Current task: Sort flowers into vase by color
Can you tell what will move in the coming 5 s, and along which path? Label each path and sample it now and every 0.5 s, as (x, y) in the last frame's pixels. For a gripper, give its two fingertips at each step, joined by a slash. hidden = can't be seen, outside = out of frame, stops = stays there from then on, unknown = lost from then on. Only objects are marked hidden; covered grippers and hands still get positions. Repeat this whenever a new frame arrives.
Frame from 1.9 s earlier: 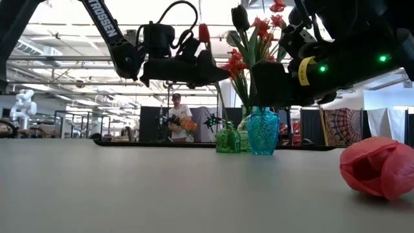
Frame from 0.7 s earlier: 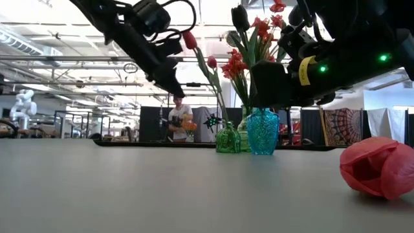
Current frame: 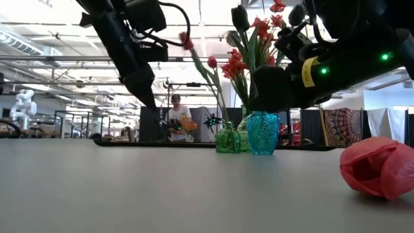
robot's left gripper: (153, 106)/(154, 108) (155, 100)/(156, 101) (166, 84)/(166, 84) (164, 79)/(162, 78) stops
robot's right gripper: (252, 107)/(262, 106) (255, 101)/(264, 98) (280, 92)/(278, 95) (341, 69)/(319, 82) (409, 46)/(369, 72) outside/(394, 66) (385, 57)/(356, 81) outside/(406, 113) outside outside outside

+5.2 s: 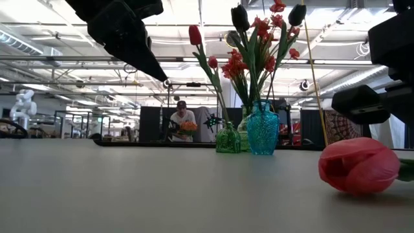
red tulip with green leaves: (375, 167) (306, 96) (285, 51) (310, 43) (307, 42) (284, 45) (262, 47) (243, 47) (225, 45) (218, 43) (217, 42)
robot's left gripper: (165, 78)/(164, 78) (168, 74)/(170, 74) (147, 63)/(150, 65) (106, 62)/(109, 65) (95, 73)/(99, 75) (98, 56)/(102, 54) (100, 53)/(104, 51) (104, 59)/(107, 58) (137, 44)/(139, 44) (165, 36)/(164, 31) (179, 32)/(177, 26)
robot's right gripper: outside (337, 111)/(336, 110) (307, 72)/(307, 72) (333, 56)/(333, 56) (341, 57)/(340, 57) (300, 46)/(300, 46) (261, 55)/(261, 55) (233, 51)/(233, 51) (215, 52)/(215, 52) (214, 45)/(214, 45) (213, 44)/(213, 44)

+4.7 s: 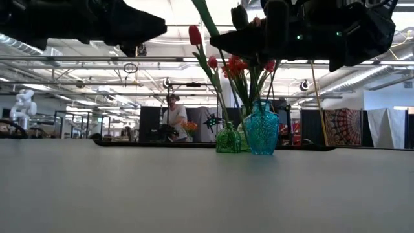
red tulip with green leaves: (217, 43) (217, 42) (217, 43) (217, 44) (221, 44) (226, 45) stops
robot's left gripper: (166, 28)/(164, 22) (189, 32)/(187, 27) (211, 34)/(211, 29) (214, 33)/(214, 27) (214, 41)/(214, 37) (214, 44)/(214, 39) (214, 43)/(214, 39) (219, 22)/(218, 16) (219, 22)/(219, 16) (219, 22)/(219, 18) (219, 23)/(219, 23)

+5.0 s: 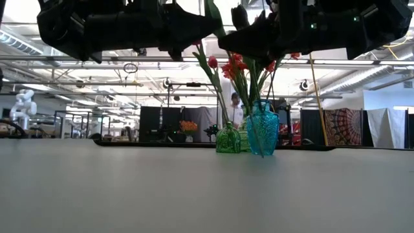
red tulip with green leaves: (226, 47) (212, 51) (197, 55) (176, 30) (167, 25) (159, 19) (164, 20) (176, 27) (191, 33) (201, 38) (208, 43)
robot's left gripper: (219, 23)/(219, 23) (219, 30)/(219, 30) (197, 40)/(197, 40) (171, 21)/(171, 21) (155, 4)/(155, 4) (157, 6)/(157, 6) (160, 8)/(160, 8) (175, 18)/(175, 18) (189, 19)/(189, 19) (200, 21)/(200, 21) (207, 33)/(207, 33)
robot's right gripper: (221, 43)/(221, 45) (222, 52)/(222, 56) (224, 54)/(224, 58) (232, 73)/(231, 78) (247, 70)/(251, 74) (258, 61)/(262, 64) (256, 95)/(260, 97) (257, 100)/(263, 101) (262, 100)/(268, 100) stops

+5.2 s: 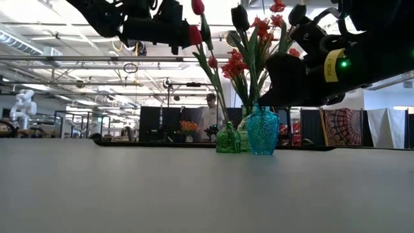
red tulip with green leaves: (209, 44) (209, 44) (212, 45) (213, 45) (213, 47) (210, 40) (208, 41) (209, 43) (210, 47) (212, 53) (213, 61)
robot's left gripper: (208, 36)/(208, 36) (209, 36)/(209, 36) (211, 35)/(211, 35) (212, 37)/(212, 37) (212, 40)/(212, 40) (209, 33)/(209, 33) (208, 34)/(208, 34) (209, 38)/(209, 38) (209, 39)/(209, 39) (211, 45)/(211, 45) (214, 57)/(215, 57)

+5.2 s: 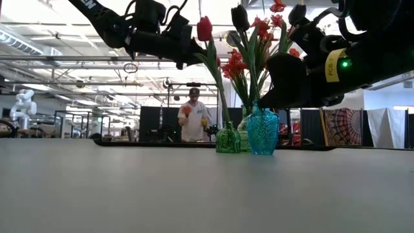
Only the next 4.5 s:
robot's left gripper: (214, 57)/(215, 57) (212, 61)/(214, 58) (202, 72)/(206, 70) (184, 66)/(188, 65) (169, 80)/(171, 80) (151, 64)/(152, 61) (119, 54)/(119, 50) (105, 45)/(104, 40) (100, 38)/(100, 33) (107, 35)/(104, 28)
robot's right gripper: (261, 104)/(266, 104) (261, 104)/(266, 104) (261, 104)/(266, 104) (261, 105)/(266, 105) (260, 106)/(265, 106) (263, 89)/(267, 89) (299, 68)/(301, 68) (334, 52)/(336, 52) (344, 71)/(345, 73) (360, 75)/(358, 78)

